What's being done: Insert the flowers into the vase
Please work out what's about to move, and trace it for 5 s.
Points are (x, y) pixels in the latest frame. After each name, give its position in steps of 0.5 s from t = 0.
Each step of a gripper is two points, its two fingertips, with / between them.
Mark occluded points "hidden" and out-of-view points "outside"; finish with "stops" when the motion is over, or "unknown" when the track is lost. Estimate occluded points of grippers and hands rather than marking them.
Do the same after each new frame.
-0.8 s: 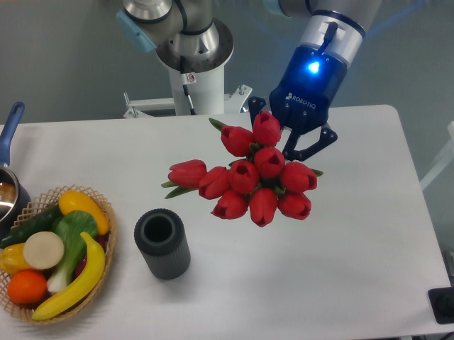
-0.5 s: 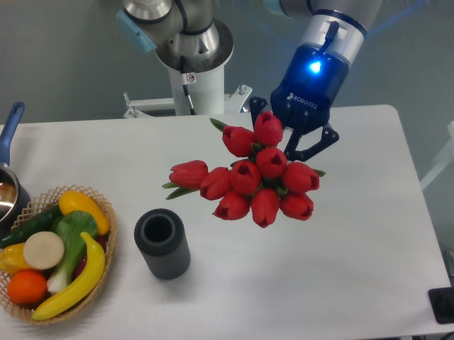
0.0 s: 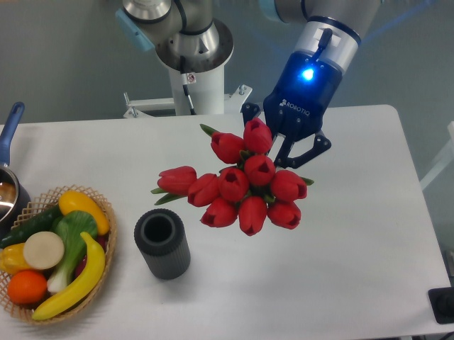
bouquet of red tulips: (242, 180) (216, 188) (174, 187) (133, 185) (122, 184) (127, 191) (131, 200) (129, 205) (128, 209) (131, 217) (137, 223)
gripper: (264, 189)/(251, 183) (246, 198)/(234, 191) (189, 202)/(179, 193) (151, 206)/(144, 196) (141, 209)/(135, 199) (142, 209)/(136, 200) (148, 223)/(142, 213) (143, 224)/(138, 215) (142, 226)/(137, 217) (143, 233)/(138, 224) (148, 237)/(142, 227)

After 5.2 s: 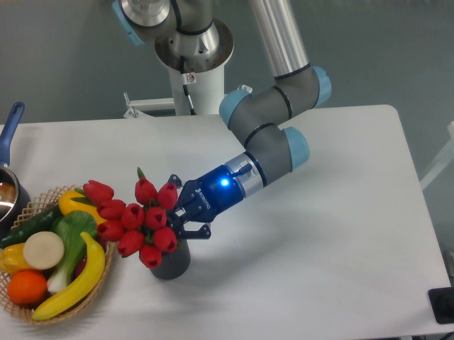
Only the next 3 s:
bouquet of red tulips: (139, 224) (135, 229) (133, 233) (135, 231) (138, 228) (138, 226) (137, 223)
gripper: (151, 237)/(146, 227) (154, 241)/(146, 227) (155, 242)/(145, 225) (162, 247)/(144, 216) (172, 248)/(148, 208) (207, 219)/(176, 186) (294, 168)/(256, 152)

